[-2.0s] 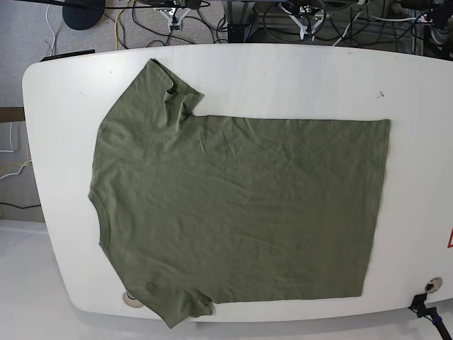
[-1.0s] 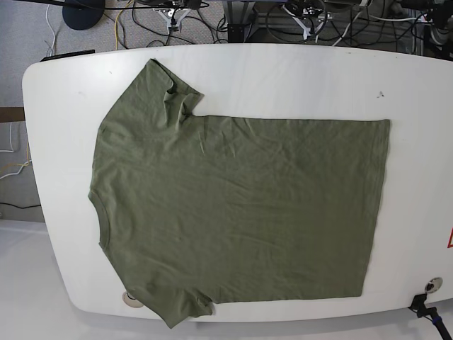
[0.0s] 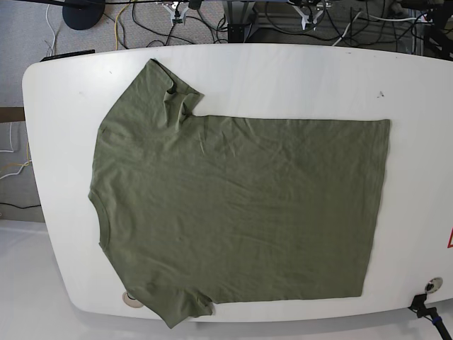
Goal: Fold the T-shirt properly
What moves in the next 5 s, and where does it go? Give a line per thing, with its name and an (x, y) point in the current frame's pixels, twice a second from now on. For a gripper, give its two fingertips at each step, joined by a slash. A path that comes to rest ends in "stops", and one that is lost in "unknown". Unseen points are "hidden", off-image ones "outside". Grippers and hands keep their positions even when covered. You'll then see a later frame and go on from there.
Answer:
robot's left gripper: (304, 5)/(303, 5) outside outside outside (337, 1)/outside (367, 75)/(338, 72) (388, 106)/(364, 109) (401, 118)/(377, 122) (401, 119)/(378, 123) (408, 123)/(384, 127) (408, 131)/(385, 137)
robot's right gripper: outside outside outside outside (169, 1)/(150, 2) (167, 54)/(148, 55) (157, 76)/(144, 70) (140, 84)/(130, 75) (157, 83)/(149, 74) (156, 82)/(155, 82) (156, 86)/(156, 85)

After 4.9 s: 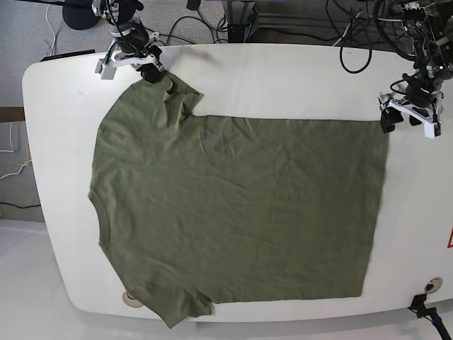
olive green T-shirt: (226, 200) (226, 200) (226, 200) (228, 200) (230, 189) (233, 164) (235, 157) (234, 177) (239, 187) (244, 196) (246, 199)
robot's left gripper: (412, 130)/(387, 135) (397, 132)/(374, 138) (379, 140)/(368, 142) (382, 139)/(381, 139) (379, 119)/(379, 119) (375, 84)/(374, 84) (373, 96)/(372, 96) (380, 157)/(379, 157) (386, 178)/(385, 178) (396, 198)/(395, 198) (414, 195)/(397, 201)
robot's right gripper: (155, 84)/(155, 84) (155, 86)/(155, 86) (155, 86)/(155, 86) (155, 88)/(154, 88) (155, 72)/(154, 72) (156, 37)/(156, 36) (163, 62)/(162, 61) (156, 136)/(156, 136) (147, 187)/(147, 186) (142, 217)/(142, 217) (148, 223)/(142, 218)

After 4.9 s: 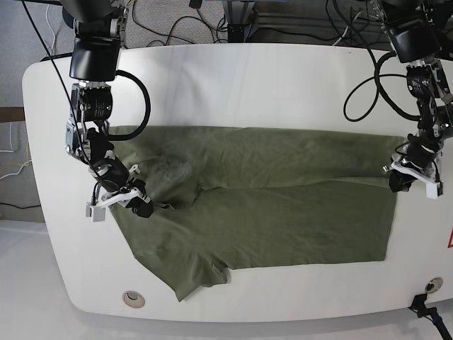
olive green T-shirt: (246, 199) (246, 199) (246, 199) (246, 199) (246, 199) (245, 196) (248, 164) (252, 135) (253, 129) stops
robot's left gripper: (402, 192)/(398, 193) (450, 216)/(423, 221) (422, 178)/(391, 170) (413, 164)/(383, 155) (414, 163)/(386, 159) (390, 155)/(386, 155) (390, 112)/(388, 112) (407, 74)/(395, 70) (435, 144)/(408, 136) (432, 193)/(408, 194) (408, 196)/(387, 200)
robot's right gripper: (147, 220)/(147, 219) (139, 197)/(112, 194) (121, 157)/(92, 159) (124, 154)/(108, 155) (119, 154)/(117, 154) (120, 151)/(118, 151) (115, 110)/(113, 110) (119, 80)/(117, 81) (132, 115)/(107, 122) (126, 174)/(98, 177) (125, 173)/(98, 175)

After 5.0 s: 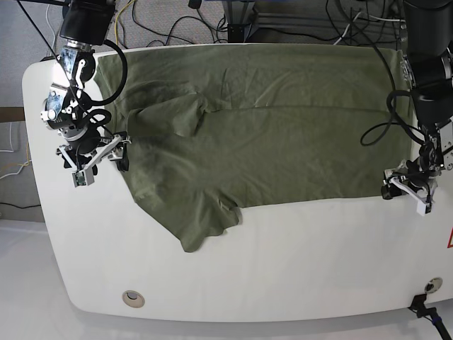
olive green T-shirt: (253, 129) (254, 129) (254, 129) (255, 129) (258, 134) (261, 130) (260, 117) (251, 106) stops
robot's left gripper: (408, 196)/(387, 200) (394, 197)/(392, 198) (392, 194)/(391, 194) (392, 194)/(391, 194) (396, 200)/(395, 200) (407, 199)/(405, 199) (411, 173)/(409, 173) (425, 134)/(406, 130) (450, 157)/(425, 153) (440, 157)/(415, 152) (439, 155)/(413, 151)
robot's right gripper: (125, 173)/(98, 175) (127, 229)/(104, 224) (160, 225)/(138, 221) (178, 223)/(159, 219) (168, 236)/(167, 236) (160, 210)/(159, 210) (151, 181)/(150, 181) (149, 153)/(148, 153) (155, 193)/(130, 200) (162, 180)/(141, 182) (168, 177)/(167, 177)

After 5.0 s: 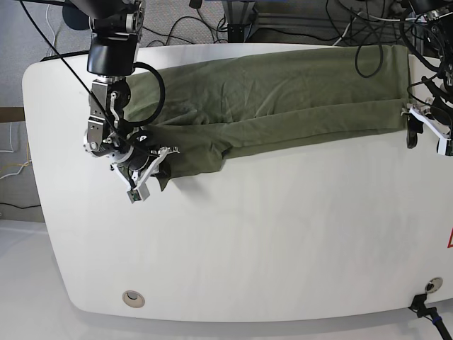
olive green T-shirt: (251, 106) (251, 105) (246, 103) (242, 100) (242, 100) (245, 102) (241, 122) (233, 135) (231, 136) (234, 136) (214, 138)
robot's left gripper: (439, 155)/(413, 151) (434, 155)/(408, 151) (430, 155)/(405, 150) (430, 156)/(404, 151) (405, 160)/(382, 152) (379, 108)/(379, 108) (360, 129)/(360, 129) (390, 158)/(390, 158) (408, 120)/(377, 118) (376, 133)/(359, 130) (340, 146)/(338, 145)
robot's right gripper: (168, 177)/(167, 177) (191, 148)/(190, 148) (178, 95)/(177, 96) (175, 71)/(157, 83) (178, 128)/(165, 136) (181, 105)/(180, 106) (166, 128)/(165, 128) (150, 135)/(149, 135) (160, 135)/(160, 135) stops

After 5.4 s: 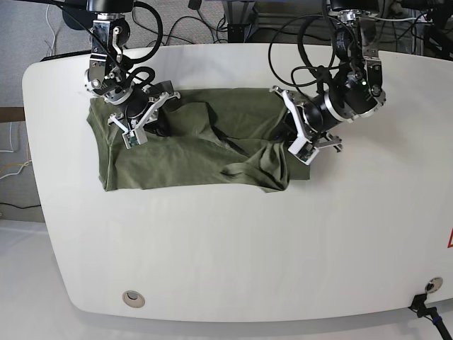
robot's left gripper: (275, 145)/(273, 143) (243, 148)/(241, 147) (211, 153)/(188, 122) (298, 173)/(298, 173) (295, 149)/(295, 149) (218, 128)/(218, 128) (258, 161)/(258, 161) (237, 143)/(237, 143) (225, 162)/(225, 162) (299, 184)/(299, 184) (302, 154)/(302, 154)
robot's right gripper: (165, 133)/(165, 133) (172, 133)/(172, 133) (172, 133)/(172, 133) (173, 133)/(173, 133) (173, 133)/(173, 133) (173, 133)/(173, 133) (174, 133)/(173, 133) (176, 133)/(176, 133) stops

